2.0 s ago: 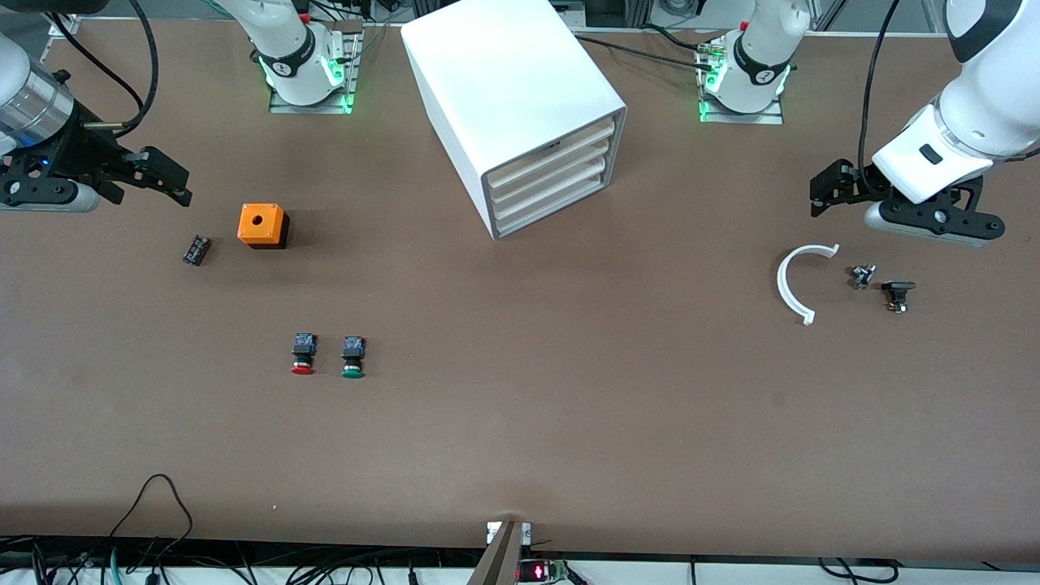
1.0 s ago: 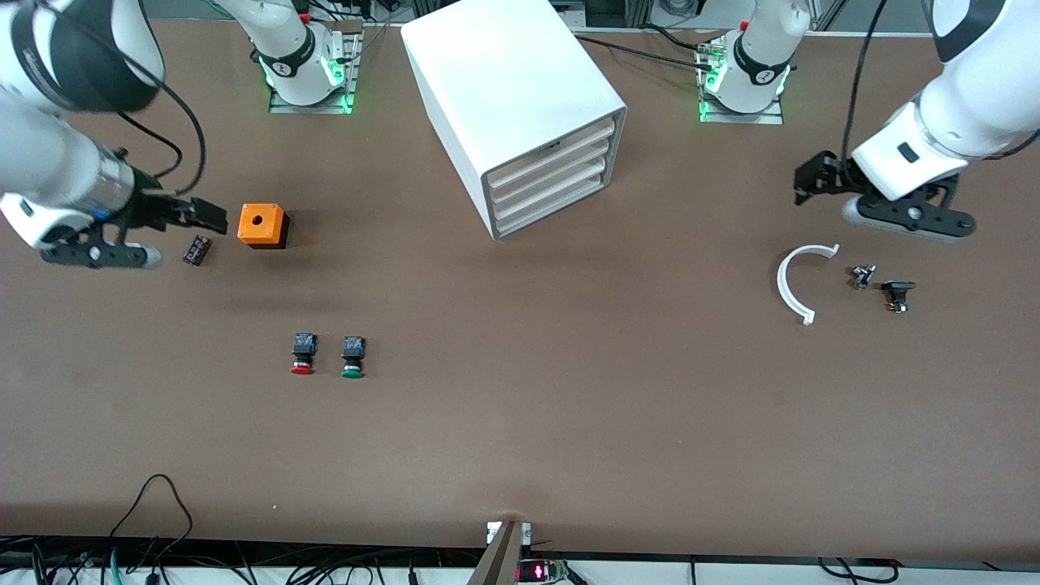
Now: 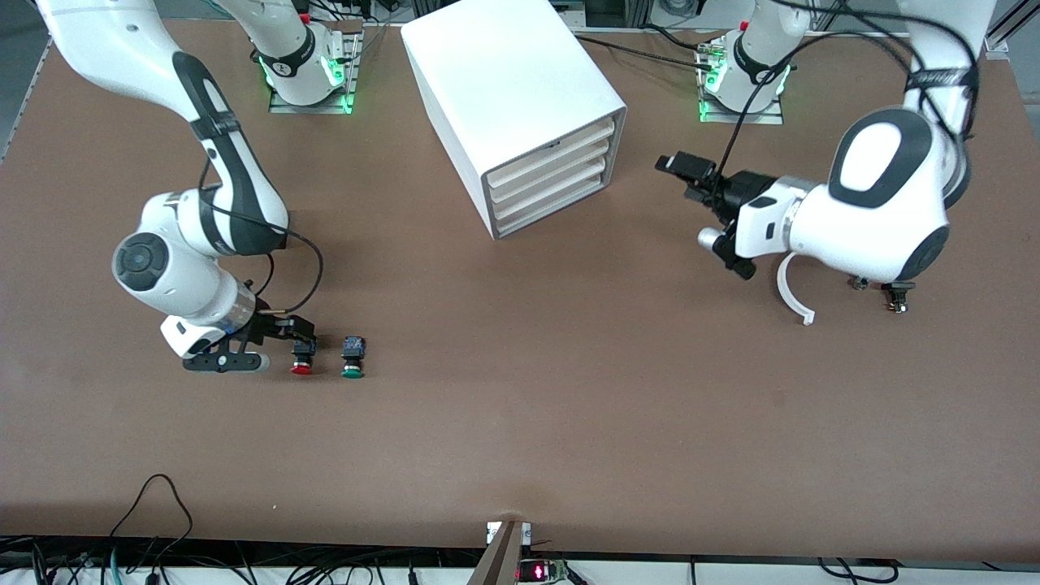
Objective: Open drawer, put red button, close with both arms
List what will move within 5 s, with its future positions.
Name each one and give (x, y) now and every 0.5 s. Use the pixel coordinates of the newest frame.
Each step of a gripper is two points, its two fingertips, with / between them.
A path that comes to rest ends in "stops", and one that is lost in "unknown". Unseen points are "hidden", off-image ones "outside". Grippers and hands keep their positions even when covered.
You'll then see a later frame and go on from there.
red push button: (304, 353) (304, 353) (304, 353) (299, 359) (285, 364) (280, 350) (303, 332) (327, 315) (357, 296) (409, 271) (463, 247)
white drawer: (526, 135) (526, 135) (526, 135) (526, 135) (526, 135) (526, 135) (526, 135) (526, 135) (529, 139) (541, 159) (554, 180)
robot's left gripper: (658, 162)/(685, 188) (612, 188)/(624, 216) (601, 178)/(607, 208) (592, 167)/(596, 191) (593, 160)/(596, 181) (583, 152)/(585, 172) (581, 155)/(581, 160) (580, 155)/(581, 160) (583, 158)/(583, 162) (590, 182)/(591, 186) (613, 218)/(613, 223)
robot's right gripper: (261, 340)/(306, 340) (278, 350)/(320, 350) (289, 352)/(313, 352) (289, 358)/(307, 358) (273, 362)/(292, 363) (268, 345)/(288, 348) (284, 329)/(305, 336) (303, 306)/(323, 316) (346, 283)/(365, 296) (395, 257)/(412, 274) (459, 235)/(473, 254)

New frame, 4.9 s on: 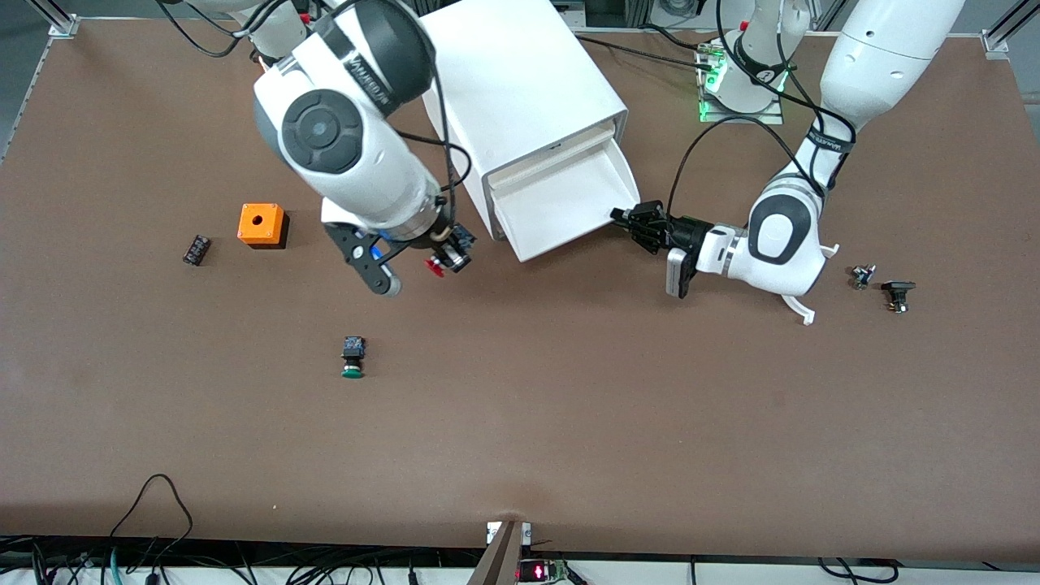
red push button: (450, 252) (519, 227) (565, 226) (582, 239) (587, 246) (588, 247) (588, 247) (588, 247) (587, 245) (574, 222) (554, 192)
white drawer: (551, 175) (567, 199) (575, 211) (575, 213) (575, 213) (575, 213) (575, 213) (575, 213) (574, 211) (561, 188) (541, 157)
robot's left gripper: (610, 213)/(610, 218) (628, 237)/(628, 242) (642, 242)/(645, 259) (675, 238)/(690, 261) (699, 251)/(737, 261) (717, 280)/(770, 291) (693, 319)/(745, 319) (637, 313)/(683, 301) (601, 291)/(645, 278) (582, 261)/(626, 249) (559, 226)/(601, 215)
robot's right gripper: (444, 239)/(459, 257) (522, 211)/(535, 229) (574, 212)/(584, 230) (585, 228)/(592, 246) (585, 232)/(594, 253) (566, 235)/(585, 275) (481, 267)/(508, 310) (358, 291)/(395, 330) (246, 283)/(300, 300) (152, 251)/(213, 251) (121, 218)/(184, 218)

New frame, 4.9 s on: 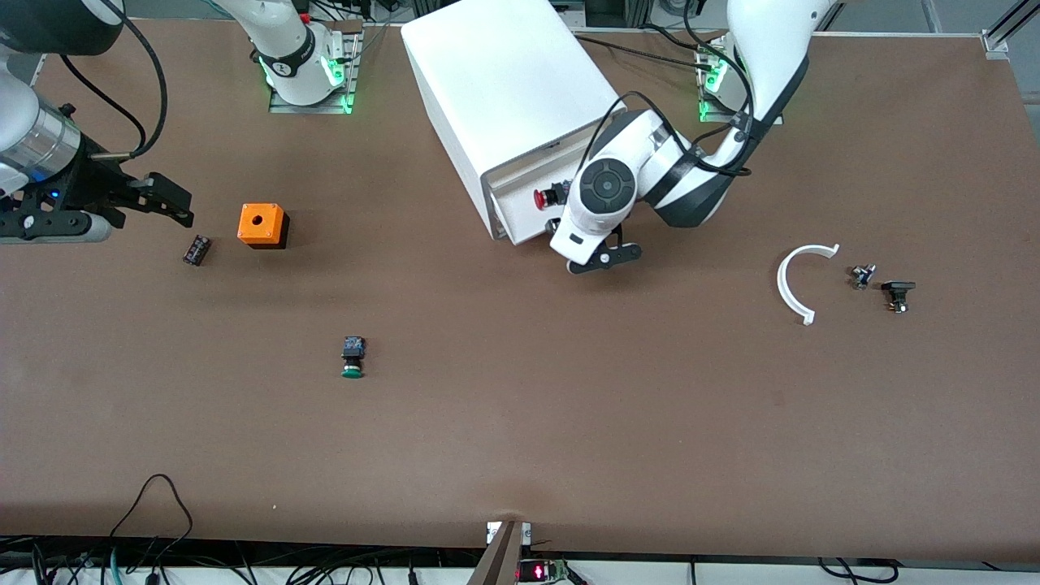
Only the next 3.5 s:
red push button: (556, 195) (544, 177) hidden hidden (540, 169) stops
white drawer: (543, 161) (531, 143) (527, 136) stops
robot's left gripper: (562, 231)/(605, 220) (551, 211)/(593, 201) (544, 202)/(587, 192) (541, 198)/(583, 187) (578, 225)/(624, 216) (659, 237)/(714, 241) (755, 235)/(818, 245) (823, 225)/(889, 230)
robot's right gripper: (125, 223)/(188, 223) (113, 210)/(178, 211) (135, 210)/(199, 209) (133, 209)/(198, 208) (123, 207)/(187, 209) (123, 203)/(186, 205) stops

